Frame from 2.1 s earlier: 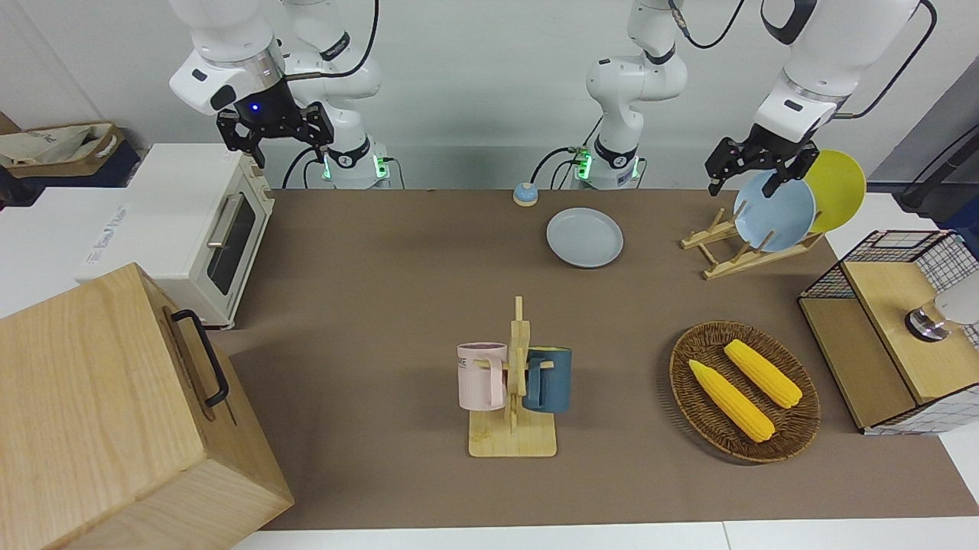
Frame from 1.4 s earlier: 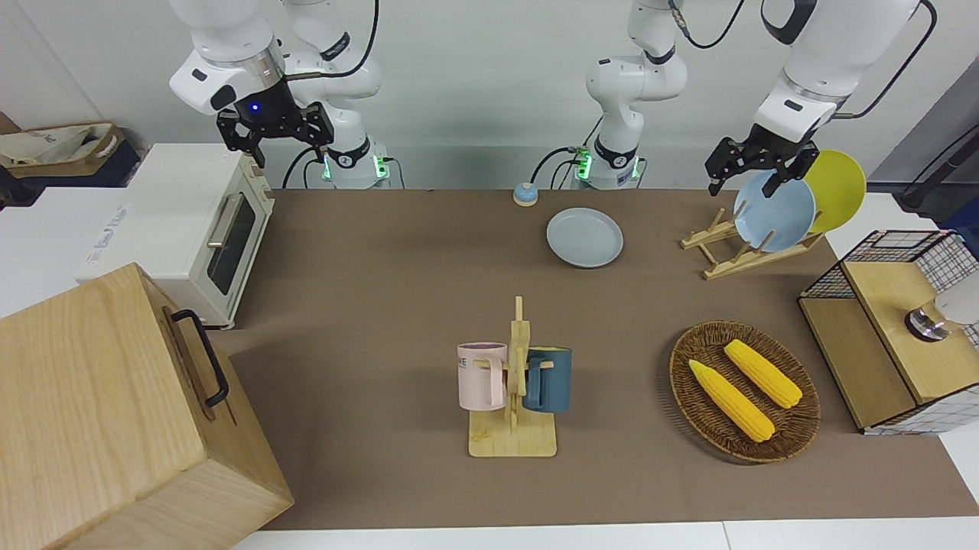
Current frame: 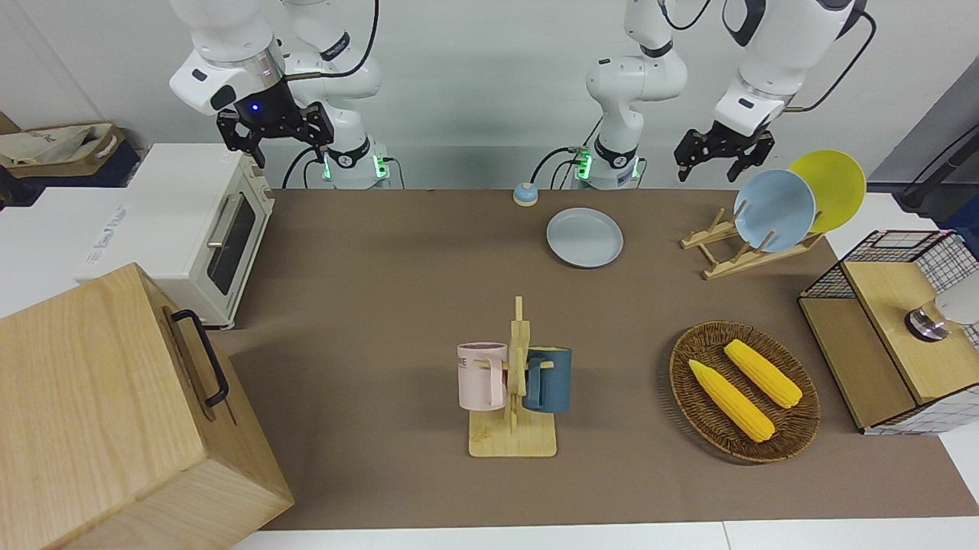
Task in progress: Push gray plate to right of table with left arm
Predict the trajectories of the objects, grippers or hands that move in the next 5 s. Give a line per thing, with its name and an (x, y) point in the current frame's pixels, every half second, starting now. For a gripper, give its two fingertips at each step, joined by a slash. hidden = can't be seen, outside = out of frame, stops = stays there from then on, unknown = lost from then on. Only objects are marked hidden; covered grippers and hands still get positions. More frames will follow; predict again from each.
right gripper: (681, 180)/(730, 182) (655, 179)/(701, 181) (638, 188)/(681, 191) (620, 199)/(661, 202) (617, 203)/(658, 205) (610, 214)/(650, 216) (601, 226)/(639, 229) (595, 238)/(632, 241) (599, 241)/(624, 243) (606, 242)/(617, 243) (608, 244)/(613, 244)

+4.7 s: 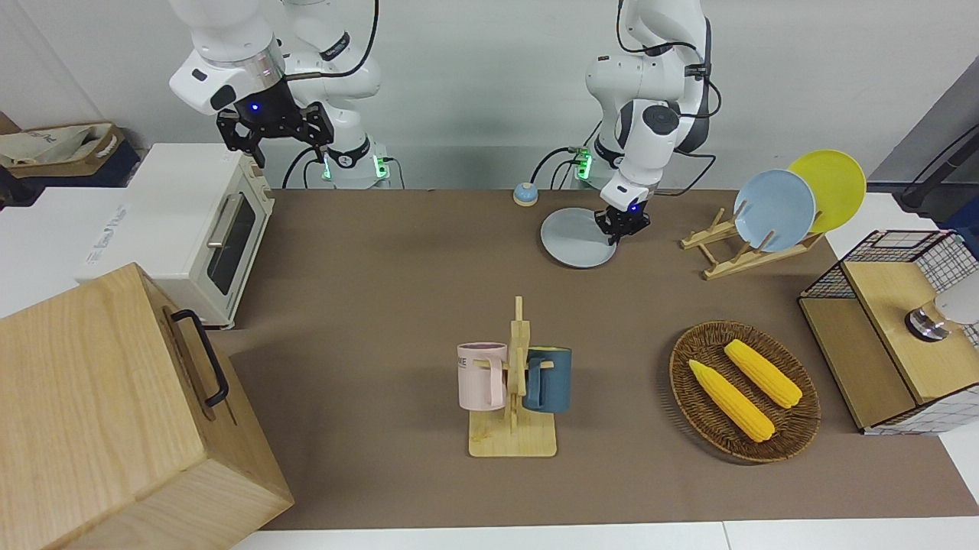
gray plate: (578, 237) (577, 238) (565, 243) (544, 244) (519, 243) (493, 242) (479, 241) (449, 244) (425, 244) (410, 244) (405, 244)
right gripper: (609, 243)/(613, 243) (608, 244)/(612, 244) (595, 247)/(600, 247) (575, 246)/(579, 246) (550, 244)/(555, 244) (524, 242)/(528, 242) (511, 241)/(515, 241) (481, 243)/(486, 243) (457, 243)/(462, 243) (443, 242)/(448, 242) (437, 242)/(451, 241)

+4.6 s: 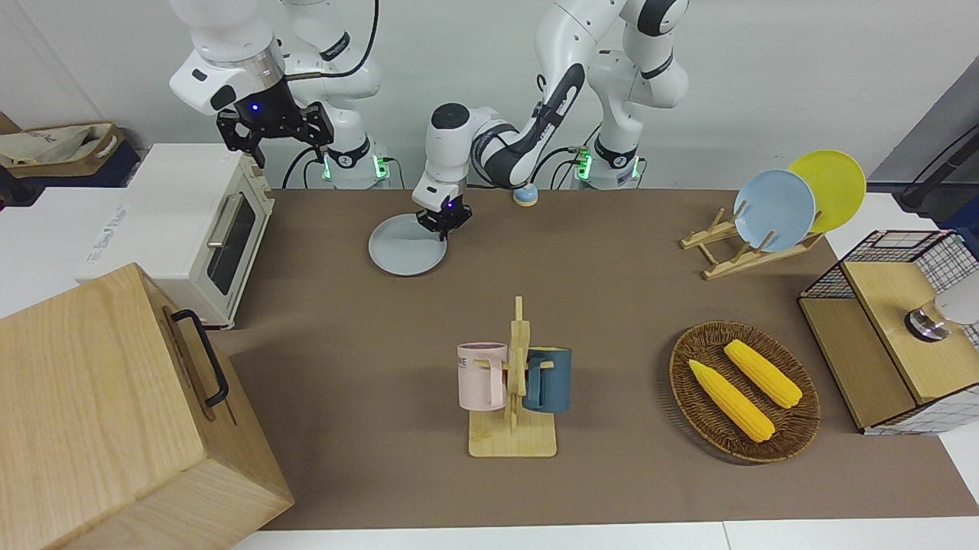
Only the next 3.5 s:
right gripper: (441, 241)/(445, 241) (436, 242)/(453, 240) (431, 244)/(460, 239) (434, 244)/(474, 238) (472, 239)/(513, 234) (510, 235)/(553, 230) (575, 229)/(621, 226) (656, 217)/(705, 218)

